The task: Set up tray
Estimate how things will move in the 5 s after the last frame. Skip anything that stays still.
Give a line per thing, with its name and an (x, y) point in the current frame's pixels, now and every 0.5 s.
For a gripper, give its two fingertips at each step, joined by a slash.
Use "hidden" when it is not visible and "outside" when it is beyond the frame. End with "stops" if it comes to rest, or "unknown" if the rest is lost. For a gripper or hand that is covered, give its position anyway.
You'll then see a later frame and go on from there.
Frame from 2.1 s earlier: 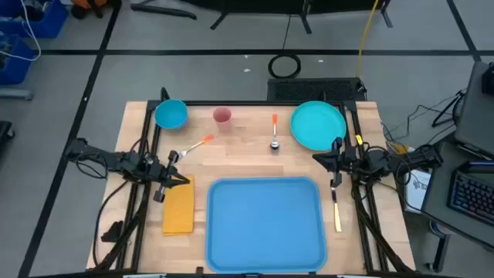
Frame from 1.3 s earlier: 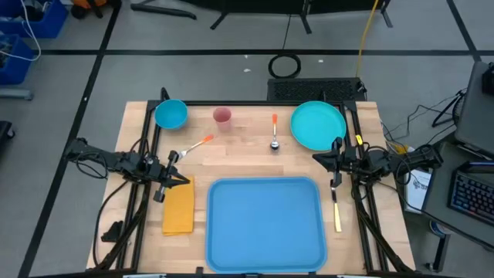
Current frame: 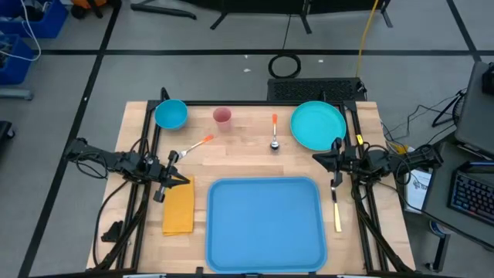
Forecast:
robot's left gripper: (191, 182)/(190, 183) (191, 182)/(190, 183) (191, 182)/(190, 183) (191, 182)/(190, 183) (191, 177)/(190, 178) (188, 179)/(188, 180) (187, 180)/(186, 181) (185, 176)/(185, 178) (189, 163)/(189, 164) stops
robot's right gripper: (310, 159)/(310, 159) (310, 158)/(310, 158) (310, 158)/(310, 158) (310, 160)/(310, 160) (309, 159)/(309, 159) (310, 153)/(310, 153) (305, 162)/(305, 162) (300, 169)/(300, 163) (296, 165)/(298, 157) (306, 159)/(309, 152) (308, 153)/(311, 147)

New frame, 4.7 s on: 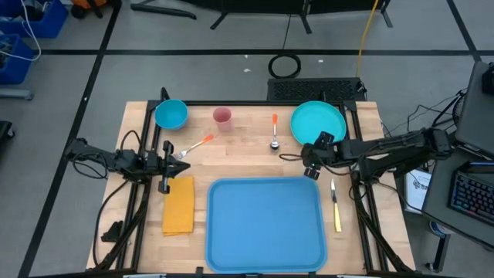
teal plate: (318, 126) (318, 126) (318, 126) (318, 126) (318, 126) (318, 126) (318, 126) (316, 125) (307, 124) (292, 128) (277, 143)
robot's right gripper: (307, 156)/(311, 149) (308, 153)/(311, 146) (307, 151)/(311, 145) (308, 148)/(311, 142) (308, 150)/(311, 144) (307, 149)/(310, 143) (308, 146)/(308, 146) (307, 146)/(307, 146) (303, 149)/(303, 149) (287, 153)/(287, 153) (282, 173)/(282, 173)

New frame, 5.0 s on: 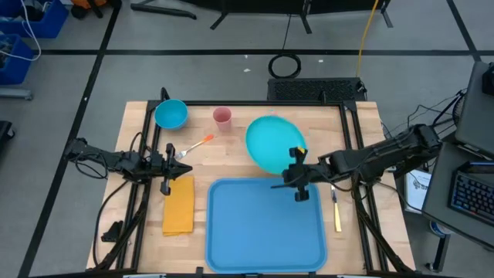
teal plate: (276, 145) (269, 171) (263, 197) (263, 213) (265, 221) (266, 225) (267, 227) (268, 230) stops
robot's right gripper: (282, 175)/(282, 175) (283, 202)/(283, 202) (285, 219)/(285, 219) (290, 235)/(290, 235) (293, 240)/(293, 240) (295, 243)/(295, 243) (295, 249)/(295, 249) stops

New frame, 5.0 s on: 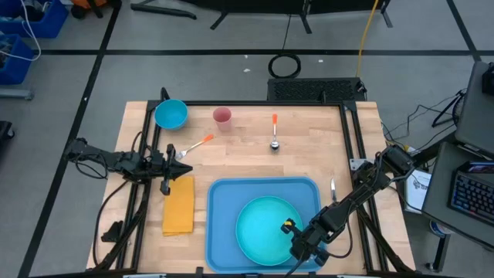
robot's left gripper: (193, 169)/(193, 170) (193, 169)/(193, 170) (193, 169)/(193, 170) (193, 169)/(193, 170) (194, 169)/(194, 171) (194, 166)/(194, 168) (191, 160)/(191, 161) (188, 146)/(188, 147) (187, 138)/(190, 144) (190, 132)/(196, 138) (187, 124)/(194, 129)
robot's right gripper: (296, 252)/(296, 252) (295, 252)/(292, 248) (296, 253)/(290, 246) (295, 256)/(289, 247) (293, 254)/(286, 245) (283, 242)/(279, 232) (278, 217)/(277, 209) (280, 212)/(279, 203) (285, 204)/(285, 195) (290, 199)/(290, 190) (290, 199)/(290, 190)

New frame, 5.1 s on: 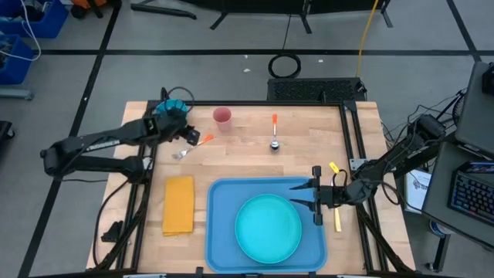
blue bowl: (171, 114) (171, 114) (171, 114) (171, 114) (171, 114) (171, 114) (174, 114) (184, 113) (195, 111) (207, 110) (224, 127)
robot's left gripper: (186, 122)/(194, 126) (179, 115)/(187, 118) (178, 116)/(186, 120) (178, 118)/(186, 121) (178, 118)/(185, 122) (182, 120)/(185, 122) (184, 121)/(185, 121) (188, 124)/(188, 125) (192, 116)/(193, 116) (210, 120)/(211, 120) (221, 140)/(221, 140)

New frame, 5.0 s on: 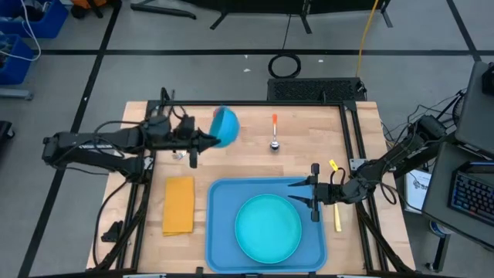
blue bowl: (224, 127) (241, 156) (245, 173) (249, 182) (252, 193) (257, 206) (261, 214) (265, 218) (267, 221) stops
robot's left gripper: (221, 140)/(221, 140) (236, 169)/(236, 170) (242, 187)/(242, 187) (243, 198)/(243, 199) (251, 207)/(251, 207) (253, 226)/(253, 227) (252, 228)/(252, 228) (256, 233)/(256, 233) (258, 242)/(258, 242) stops

